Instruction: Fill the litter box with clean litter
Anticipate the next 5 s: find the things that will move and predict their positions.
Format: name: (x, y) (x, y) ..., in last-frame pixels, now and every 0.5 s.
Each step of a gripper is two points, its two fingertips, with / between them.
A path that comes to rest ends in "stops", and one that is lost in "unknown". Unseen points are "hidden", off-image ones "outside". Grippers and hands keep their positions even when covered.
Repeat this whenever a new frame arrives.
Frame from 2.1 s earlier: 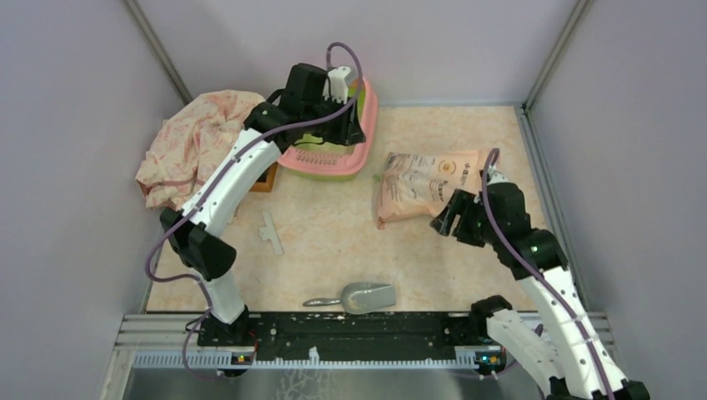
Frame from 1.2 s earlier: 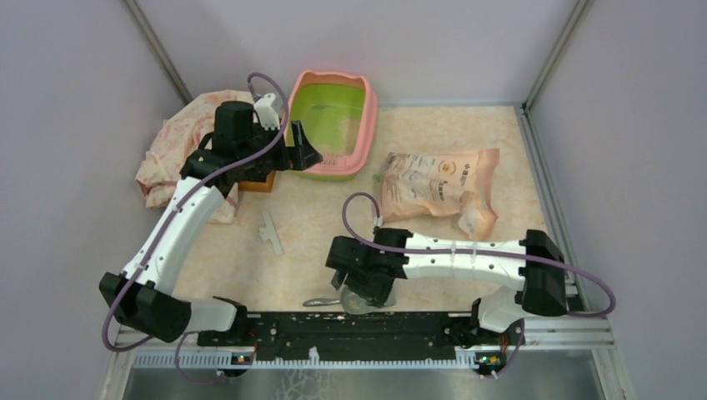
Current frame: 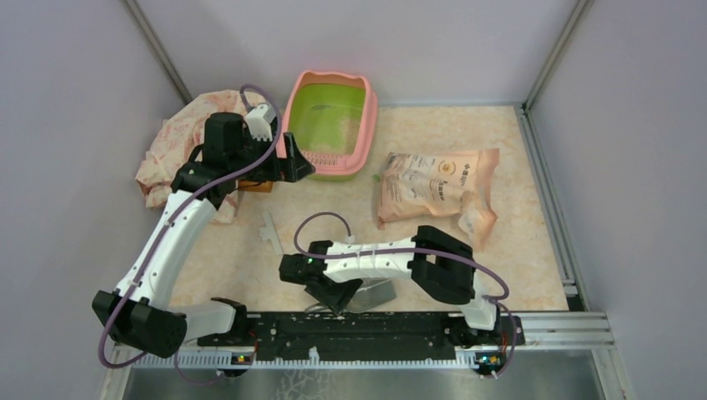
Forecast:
grey metal scoop: (356, 297) (366, 280) (368, 275) (365, 303) (362, 311) (360, 308) (366, 305) (388, 269) (428, 208) (454, 193) (464, 201)
robot's left gripper: (288, 166)/(313, 168) (289, 166)/(313, 168) (308, 190)/(325, 194) (310, 210)/(325, 214) (311, 214)/(326, 216) (311, 213)/(326, 215) (310, 212)/(326, 214) (341, 229)/(356, 237) (376, 169)/(391, 180) (393, 173)/(411, 182) (375, 244)/(382, 247)
robot's right gripper: (322, 298)/(338, 310) (361, 301)/(366, 302) (365, 271)/(366, 271) (368, 286)/(378, 281) (353, 331)/(375, 320) (362, 330)/(381, 323) (372, 330)/(377, 328) (389, 301)/(394, 299) (421, 248)/(427, 246) (466, 194)/(473, 194) (466, 228)/(472, 228)

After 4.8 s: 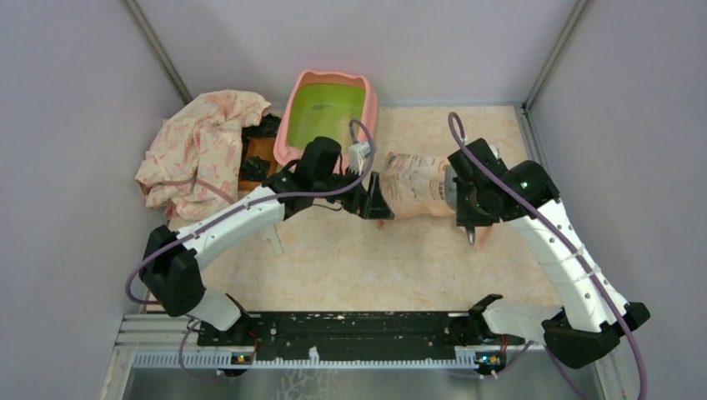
grey metal scoop: (463, 199) (466, 203) (469, 207) (470, 211) (460, 213) (456, 217) (452, 221) (451, 215) (451, 205) (444, 200) (442, 192)
peach litter bag: (437, 189) (439, 189) (440, 189) (445, 183) (437, 182) (434, 182) (432, 181) stops
robot's left gripper: (379, 209)/(394, 216) (385, 244)/(387, 245) (401, 234)/(403, 233) (404, 211)/(406, 211) (391, 194)/(393, 193) (389, 190)/(392, 189) (386, 184)/(391, 182) (385, 185)/(392, 183) (384, 176)/(392, 176) (382, 183)/(391, 183) (376, 183)/(386, 184)
robot's right gripper: (463, 221)/(469, 221) (466, 228)/(472, 228) (469, 231)/(475, 231) (471, 235)/(477, 235) (464, 234)/(470, 234) (454, 240)/(460, 240) (454, 243)/(460, 243) (452, 238)/(457, 237) (457, 221)/(462, 221) (432, 219)/(436, 220) (435, 199)/(439, 200)

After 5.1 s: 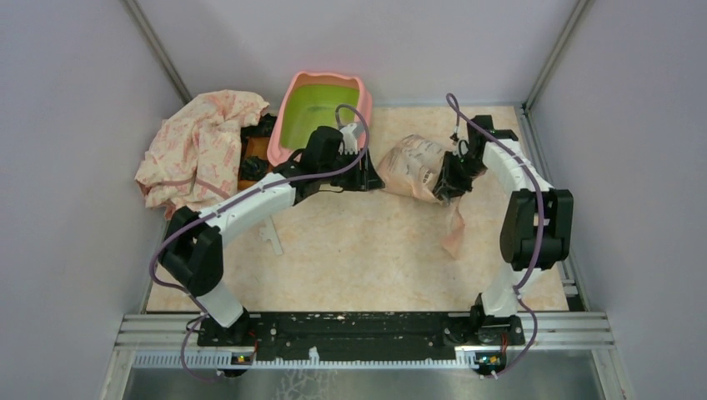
grey metal scoop: (442, 190) (439, 186) (434, 182) (442, 183) (450, 198) (459, 212) (460, 216) stops
robot's left gripper: (374, 185)/(385, 185) (373, 185)/(384, 186) (372, 188)/(384, 190) (367, 191)/(379, 192) (367, 195)/(379, 197) (364, 194)/(377, 196) (357, 189)/(369, 190) (360, 191)/(370, 191) stops
robot's right gripper: (433, 197)/(437, 198) (431, 194)/(435, 195) (428, 190)/(432, 190) (436, 186)/(441, 186) (438, 204)/(443, 204) (453, 214)/(457, 215) (458, 216)/(463, 217) (458, 214)/(460, 214) (455, 208)/(456, 208) (458, 221)/(468, 224) (440, 224)/(470, 232)

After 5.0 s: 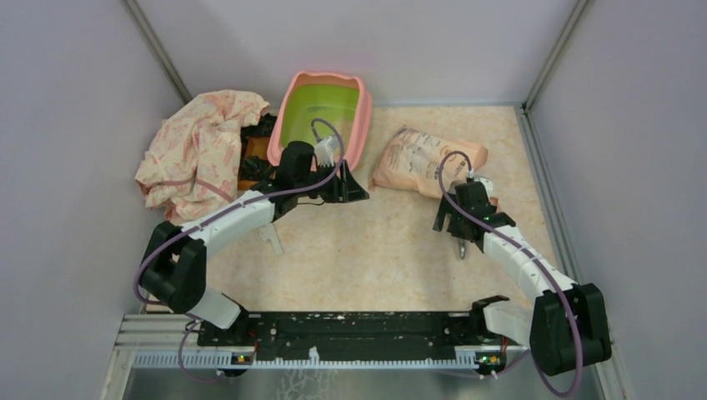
grey metal scoop: (461, 219) (461, 219) (459, 218) (453, 221) (444, 231) (426, 237) (390, 211) (343, 154) (326, 112) (318, 101) (321, 99)
robot's left gripper: (358, 195)/(369, 196) (358, 194)/(368, 194) (356, 193)/(367, 194) (355, 193)/(365, 193) (351, 195)/(362, 196) (347, 194)/(359, 195) (307, 177)/(320, 175) (287, 187)/(307, 182) (282, 194)/(304, 189) stops
robot's right gripper: (440, 225)/(470, 233) (444, 238)/(465, 244) (450, 234)/(459, 237) (453, 237)/(456, 238) (440, 245)/(443, 245) (427, 264)/(431, 264) (392, 236)/(395, 235) (343, 162)/(347, 162) (326, 135)/(328, 135) (309, 112)/(310, 114) (315, 113)/(314, 116)

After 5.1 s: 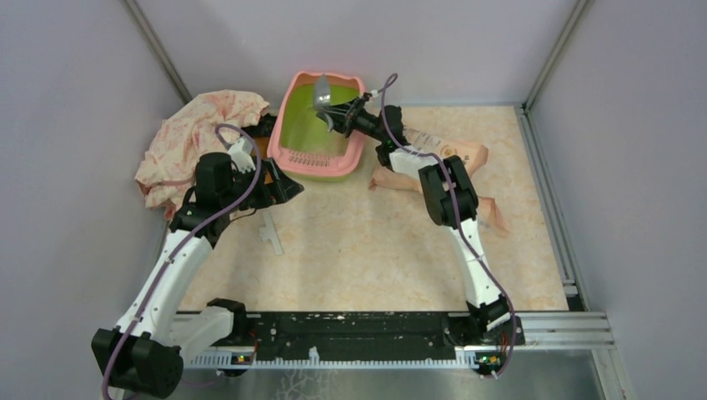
grey metal scoop: (324, 99) (325, 100) (326, 91) (393, 84) (469, 142) (442, 121) (404, 107) (379, 134) (375, 144) stops
robot's left gripper: (279, 192)/(302, 187) (278, 191)/(301, 186) (278, 192)/(300, 186) (280, 193)/(302, 188) (291, 195)/(314, 191) (298, 198)/(321, 196) (300, 203)/(323, 200) (296, 202)/(319, 200) (295, 204)/(319, 202) (297, 206)/(320, 204) (300, 208)/(324, 207)
robot's right gripper: (317, 112)/(316, 114) (319, 111)/(318, 114) (306, 112)/(307, 114) (391, 100)/(394, 101) (473, 155)/(475, 157) (479, 151)/(481, 152) (398, 128)/(400, 128) (377, 162)/(379, 163) (363, 157)/(372, 161) (362, 158)/(375, 162) (391, 146)/(406, 150)

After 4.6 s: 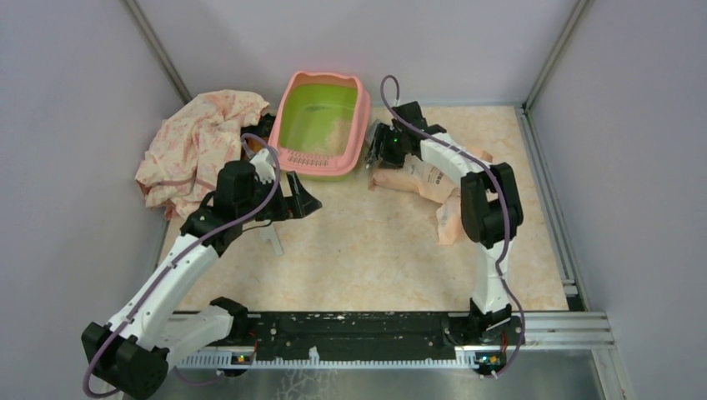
peach litter bag: (431, 173) (430, 173) (430, 173) (430, 173) (428, 172) (425, 170) (431, 184) stops
robot's left gripper: (297, 206)/(321, 204) (304, 210)/(327, 209) (320, 223)/(346, 225) (332, 227)/(359, 231) (334, 226)/(361, 230) (335, 232)/(362, 236) (341, 237)/(367, 242) (367, 235)/(395, 241) (395, 224)/(422, 221) (401, 222)/(426, 214) (404, 219)/(427, 206)
robot's right gripper: (364, 162)/(378, 166) (423, 135)/(438, 141) (470, 174)/(484, 185) (471, 174)/(484, 185) (469, 164)/(472, 166) (467, 151)/(467, 151) (459, 155)/(459, 155) (456, 181)/(469, 190) (459, 200)/(474, 215) (468, 204)/(481, 220) (467, 187)/(477, 201)

